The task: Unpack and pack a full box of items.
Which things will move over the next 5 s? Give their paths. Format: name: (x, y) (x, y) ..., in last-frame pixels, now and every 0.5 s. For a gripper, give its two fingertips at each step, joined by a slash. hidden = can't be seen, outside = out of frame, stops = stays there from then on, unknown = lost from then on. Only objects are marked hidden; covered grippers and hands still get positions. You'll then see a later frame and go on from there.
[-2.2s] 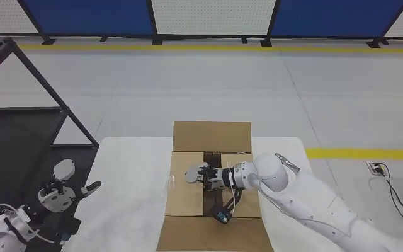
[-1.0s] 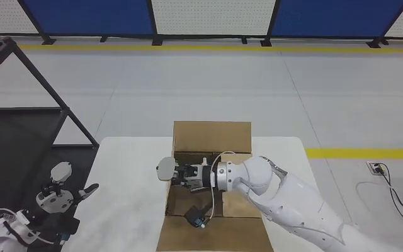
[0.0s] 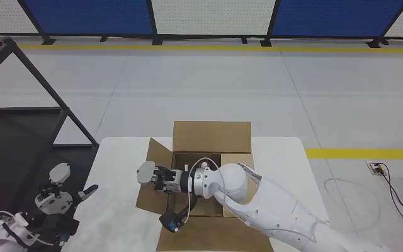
left gripper: (69, 164)/(98, 186) (87, 167)/(112, 191) (105, 171)/(125, 196) (116, 176)/(132, 201) (123, 179)/(135, 204) (130, 180)/(139, 204) (137, 180)/(144, 203) (144, 180)/(149, 202) (150, 183)/(152, 205) (134, 171)/(144, 195) (149, 169)/(154, 192)
right gripper: (137, 172)/(153, 186) (131, 171)/(150, 187) (128, 167)/(148, 185) (133, 165)/(151, 183) (132, 172)/(153, 188) (145, 167)/(160, 184) (161, 159)/(170, 176) (179, 154)/(183, 173) (188, 157)/(191, 176) (188, 158)/(191, 176) (205, 161)/(204, 178)

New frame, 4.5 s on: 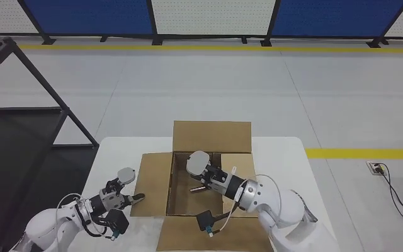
left gripper: (134, 171)/(144, 195) (149, 169)/(154, 192) (164, 167)/(164, 188) (178, 165)/(174, 184) (186, 167)/(180, 187) (205, 169)/(198, 188) (228, 170)/(222, 184) (231, 173)/(224, 184) (239, 172)/(230, 183) (249, 168)/(238, 180) (261, 160)/(248, 173)
right gripper: (188, 158)/(191, 176) (205, 161)/(204, 178) (222, 165)/(216, 181) (239, 168)/(229, 183) (245, 169)/(233, 184) (265, 165)/(245, 178) (287, 163)/(261, 175) (290, 161)/(264, 174) (300, 167)/(273, 180) (312, 180)/(283, 190) (302, 198)/(277, 204)

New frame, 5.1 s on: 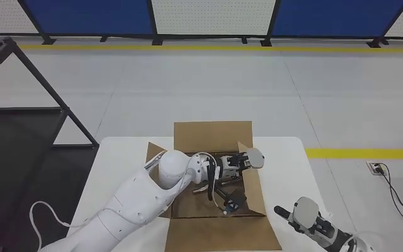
left gripper: (264, 157)/(251, 171) (280, 147)/(263, 166) (292, 148)/(273, 168) (294, 149)/(276, 171) (288, 144)/(272, 164) (269, 139)/(260, 157) (240, 155)/(235, 170) (220, 171)/(219, 183) (169, 158)/(195, 165) (64, 153)/(131, 148) (8, 177)/(87, 159)
right gripper: (297, 203)/(275, 209) (297, 203)/(275, 209) (329, 220)/(297, 215) (307, 204)/(286, 207) (298, 187)/(288, 198) (289, 173)/(286, 191) (285, 167)/(283, 187) (283, 165)/(281, 186) (281, 166)/(279, 187) (282, 162)/(277, 184) (269, 155)/(262, 178)

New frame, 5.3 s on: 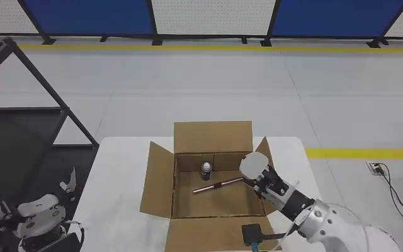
left gripper: (0, 190)/(74, 168) (0, 181)/(85, 167) (17, 174)/(96, 163) (17, 174)/(96, 163) (17, 174)/(96, 163) (17, 174)/(96, 163) (14, 173)/(88, 160) (8, 172)/(75, 156) (2, 171)/(61, 152) (0, 169)/(56, 151) (0, 168)/(57, 151)
right gripper: (244, 158)/(243, 178) (250, 157)/(256, 181) (280, 159)/(275, 183) (281, 160)/(273, 182) (276, 154)/(267, 176) (253, 148)/(251, 170) (230, 150)/(233, 170) (215, 155)/(221, 172) (201, 159)/(208, 174) (198, 163)/(206, 176) (202, 165)/(211, 180)

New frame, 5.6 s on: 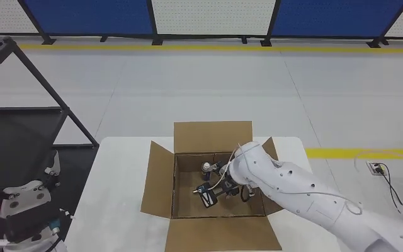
left gripper: (0, 167)/(57, 151) (0, 168)/(55, 152) (0, 169)/(52, 152) (0, 169)/(52, 152) (0, 169)/(52, 152) (0, 169)/(53, 152) (0, 169)/(53, 152) (0, 171)/(50, 152) stops
right gripper: (208, 168)/(218, 183) (212, 171)/(222, 193) (215, 175)/(224, 200) (216, 176)/(222, 198) (217, 177)/(221, 196) (218, 177)/(222, 193) (219, 178)/(222, 192) (219, 179)/(222, 193) (220, 184)/(222, 195) (220, 189)/(222, 197) (220, 190)/(222, 197)

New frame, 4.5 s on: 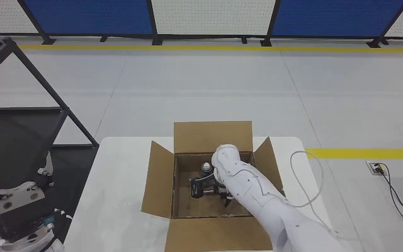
metal rod with dark band: (219, 191) (219, 193) (217, 185) (215, 177) (215, 177) (214, 179) (214, 182) (213, 182) (210, 178) (239, 168) (277, 161)
left gripper: (0, 171)/(49, 152) (0, 171)/(49, 152) (0, 168)/(52, 151) (0, 164)/(57, 149) (0, 160)/(59, 148) (0, 157)/(61, 147) (0, 155)/(64, 147) (0, 155)/(68, 147) (0, 155)/(71, 147) (3, 154)/(75, 147) (5, 152)/(76, 147)
right gripper: (220, 189)/(222, 197) (220, 190)/(222, 197) (220, 183)/(221, 189) (219, 175)/(220, 181) (217, 175)/(218, 181) (214, 176)/(216, 182) (211, 179)/(214, 185) (210, 179)/(213, 185) (208, 174)/(211, 181) (238, 165)/(239, 172) (277, 158)/(276, 164)

